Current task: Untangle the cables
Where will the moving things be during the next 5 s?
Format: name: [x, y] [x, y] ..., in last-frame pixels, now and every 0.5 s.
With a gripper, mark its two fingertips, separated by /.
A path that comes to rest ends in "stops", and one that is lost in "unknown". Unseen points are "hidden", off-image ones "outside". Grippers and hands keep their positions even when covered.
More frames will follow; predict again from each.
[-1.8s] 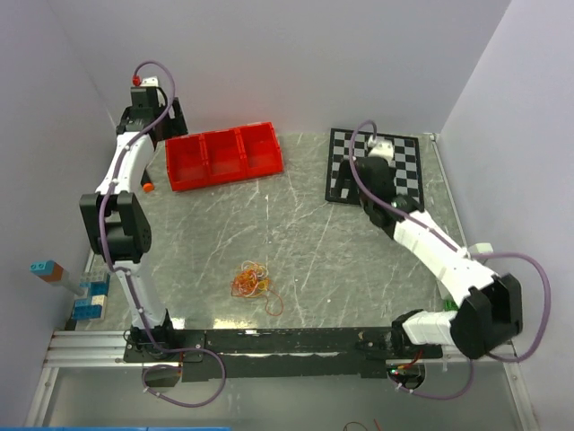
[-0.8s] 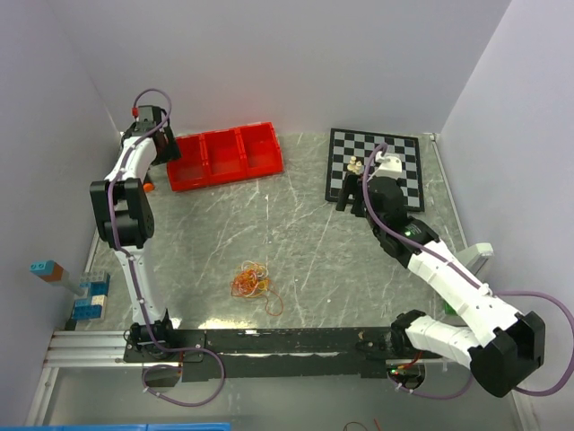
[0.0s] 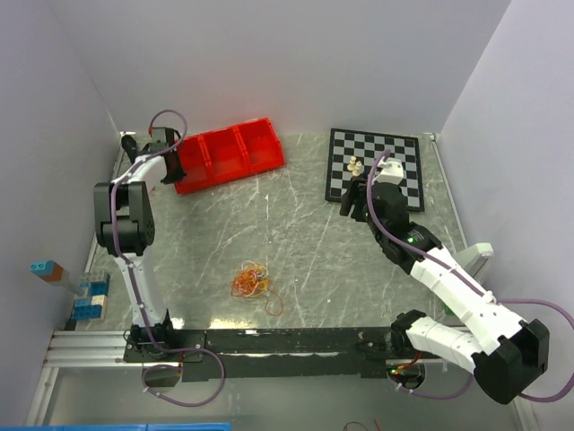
red three-compartment bin: [228, 155] [241, 186] [257, 213] [263, 226] [269, 228] stops
orange cable: [248, 284] [248, 284] [248, 284] [248, 284] [248, 284] [248, 284] [248, 284] [247, 284] [252, 285] [273, 287] [280, 289]
orange cable: [257, 291] [257, 291] [257, 291] [257, 291] [257, 291] [257, 291] [257, 291] [256, 292] [259, 295] [275, 300] [280, 302]
yellow cable: [252, 282] [252, 282] [252, 282] [252, 282] [252, 282] [252, 282] [252, 282] [251, 283] [258, 285] [280, 288] [285, 290]
white cable: [253, 276] [253, 276] [253, 276] [253, 276] [253, 276] [253, 276] [253, 276] [252, 276] [259, 276] [283, 279] [287, 283]
robot's left gripper: [176, 182]/[177, 181] [186, 203]/[187, 203] [198, 221]/[200, 221] [202, 229]/[205, 229] [194, 220]/[217, 231] [215, 224]/[232, 240] [242, 242]/[251, 263] [229, 230]/[241, 249] [219, 223]/[232, 241] [251, 242]/[258, 264] [264, 265]/[267, 287]
robot's right gripper: [344, 197]/[367, 199] [334, 207]/[356, 209] [324, 216]/[345, 217] [324, 229]/[327, 229] [330, 223]/[334, 223] [326, 221]/[350, 222] [286, 260]/[307, 253] [259, 283]/[274, 273] [276, 283]/[276, 283] [298, 291]/[303, 289] [307, 290]/[312, 288]

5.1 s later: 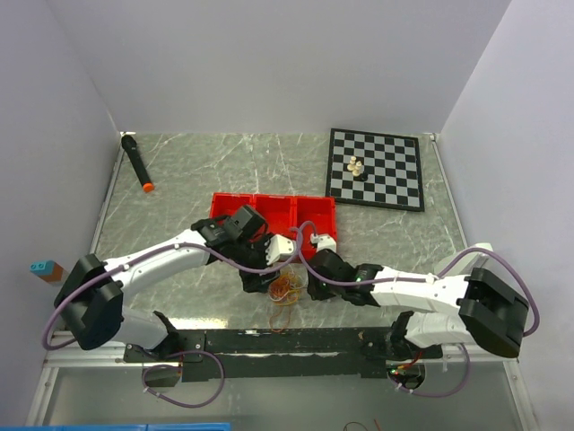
orange cable: [282, 289] [280, 289] [277, 288] [277, 287] [277, 287] [278, 286] [279, 284] [276, 268] [267, 252] [235, 226] [190, 184]
orange cable: [282, 303] [281, 302] [281, 301] [281, 301] [281, 301] [281, 300] [281, 299] [284, 287] [297, 275] [306, 276] [300, 269]
yellow cable: [286, 290] [285, 289] [283, 289] [282, 288] [282, 288] [283, 287] [284, 285] [291, 277] [306, 273] [321, 279] [323, 283]
white cable: [288, 284] [286, 284] [285, 284] [284, 283] [284, 282] [283, 280] [285, 277] [295, 269] [309, 265] [325, 271] [330, 277]
robot's left gripper: [265, 269]/[267, 291] [268, 277]/[269, 285] [265, 280]/[265, 280] [265, 278]/[265, 278] [256, 262]/[260, 274] [255, 275]/[260, 287] [260, 283]/[260, 283] [243, 247]/[243, 247] [207, 232]/[207, 232] [124, 174]/[124, 174] [77, 119]/[77, 119]
robot's right gripper: [309, 290]/[314, 289] [311, 289]/[317, 288] [304, 289]/[320, 285] [297, 278]/[304, 275] [297, 282]/[301, 280] [298, 279]/[298, 279] [298, 279]/[298, 279] [309, 271]/[309, 271] [330, 270]/[330, 270] [348, 275]/[348, 275] [346, 284]/[346, 284]

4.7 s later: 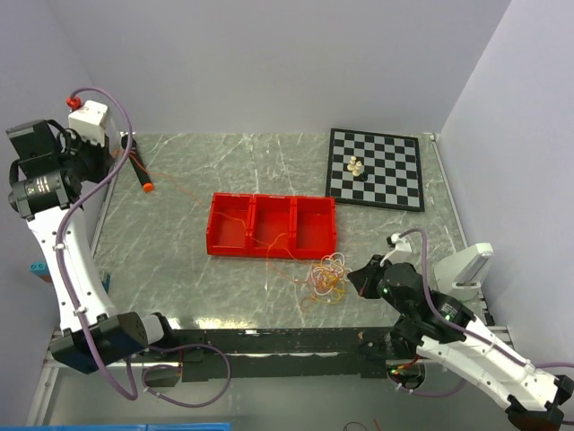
orange cable: [220, 214] [173, 167] [149, 146] [138, 137] [150, 145] [146, 136] [131, 124] [87, 107] [42, 90] [117, 109] [183, 149]
orange cable: [308, 277] [295, 264] [282, 256] [273, 253] [272, 258] [274, 260] [275, 262] [275, 267] [275, 272] [274, 276] [272, 279]
yellow cable: [326, 283] [321, 283] [320, 285] [317, 288] stops
white cable: [330, 274] [329, 278] [326, 281] [323, 284] [326, 292] [326, 291] [325, 290] [324, 290] stops
robot's left gripper: [114, 158]/[114, 158] [49, 88]/[49, 88] outside [2, 8]/[4, 8] [64, 40]/[65, 40] [64, 40]/[64, 40] [42, 30]/[42, 30] outside outside [79, 36]/[80, 37] [174, 95]/[174, 95]
robot's right gripper: [349, 275]/[349, 275] [343, 295]/[343, 295] [340, 311]/[340, 311] [315, 303]/[334, 300] [264, 267]/[287, 247] [229, 266]/[246, 244] [250, 258]/[250, 258] [284, 279]/[284, 279] [302, 293]/[302, 293] [297, 295]/[297, 295] [297, 300]/[297, 300]

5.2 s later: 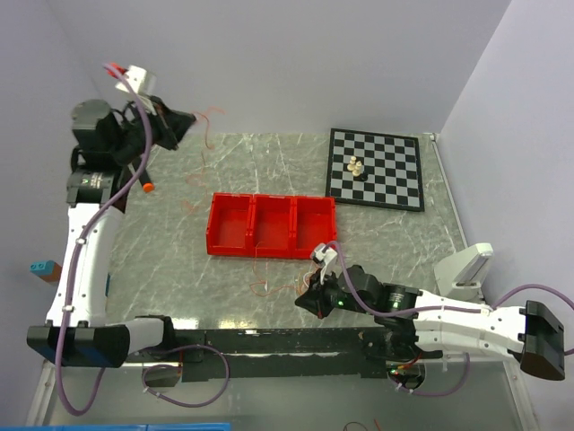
orange cable: [203, 162] [218, 160] [221, 163] [230, 195] [235, 217] [232, 224] [231, 225] [231, 226] [231, 226] [233, 223] [233, 222]
robot's left gripper: [194, 116]/[194, 116] [200, 119]/[200, 119] [202, 118]/[202, 118] [219, 159]/[219, 159] [224, 194]/[224, 194] [228, 217]/[228, 217] [214, 200]/[214, 200] [229, 217]/[229, 217] [220, 216]/[232, 221] [240, 188]/[256, 197] [248, 195]/[258, 199]

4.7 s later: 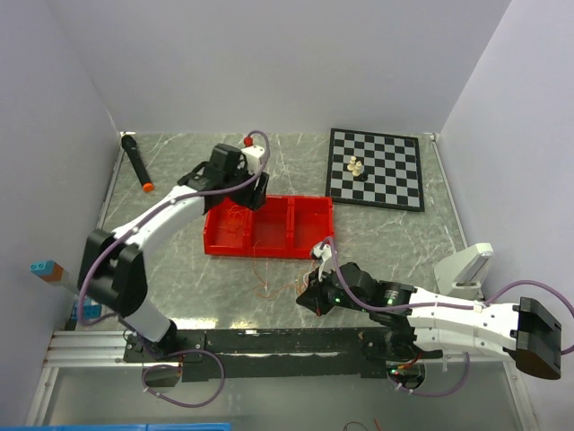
orange cable: [273, 279] [273, 279] [273, 279] [273, 279] [273, 279] [272, 281] [265, 277] [260, 273] stops
robot's left gripper: [250, 194]/[265, 202] [251, 195]/[259, 198] [251, 201]/[258, 204] [251, 197]/[251, 197] [232, 209]/[232, 209] [230, 201]/[251, 210] [252, 234]/[260, 253] [261, 260]/[258, 282] [265, 277]/[264, 282] [264, 276]/[264, 276] [259, 269]/[259, 269]
robot's right gripper: [297, 299]/[297, 299] [297, 299]/[297, 299] [296, 298]/[296, 298] [297, 298]/[297, 298] [297, 299]/[297, 299] [296, 300]/[296, 300] [286, 291]/[286, 291] [272, 287]/[272, 287] [266, 283]/[266, 283] [278, 286]/[291, 275] [328, 283]/[350, 287]

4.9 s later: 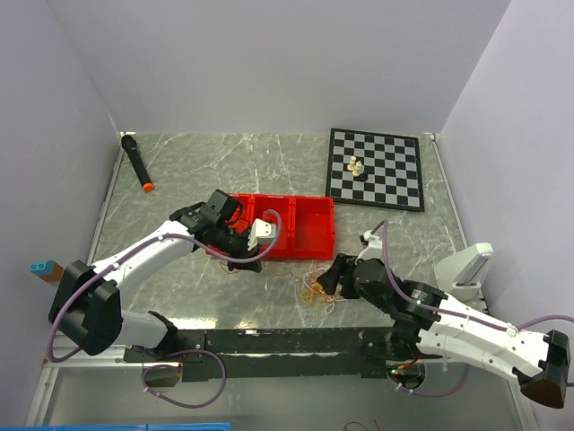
orange cable: [262, 269] [260, 269] [258, 268] [257, 251] [257, 229] [213, 189] [170, 134] [178, 147] [200, 172] [211, 173] [205, 156]
yellow cable: [318, 290] [319, 289] [320, 288] [321, 283] [322, 276] [321, 283] [320, 284] [318, 281] stops
white cable: [323, 288] [323, 287] [324, 287] [324, 281] [325, 273] [329, 283] [327, 283] [324, 280] stops
robot's left gripper: [261, 270]/[261, 270] [250, 268]/[250, 268] [245, 266]/[245, 266] [242, 266]/[242, 266] [231, 209]/[231, 209] [203, 153]/[203, 153] [145, 78]/[145, 78] [178, 114]/[178, 114] [199, 147]/[199, 147] [211, 154]/[211, 154] [196, 119]/[196, 119]
robot's right gripper: [318, 279]/[339, 280] [342, 289]/[359, 295] [346, 292]/[350, 294] [342, 291]/[342, 291] [351, 281]/[351, 281] [350, 296]/[350, 296] [350, 301]/[350, 301] [340, 299]/[340, 299] stops

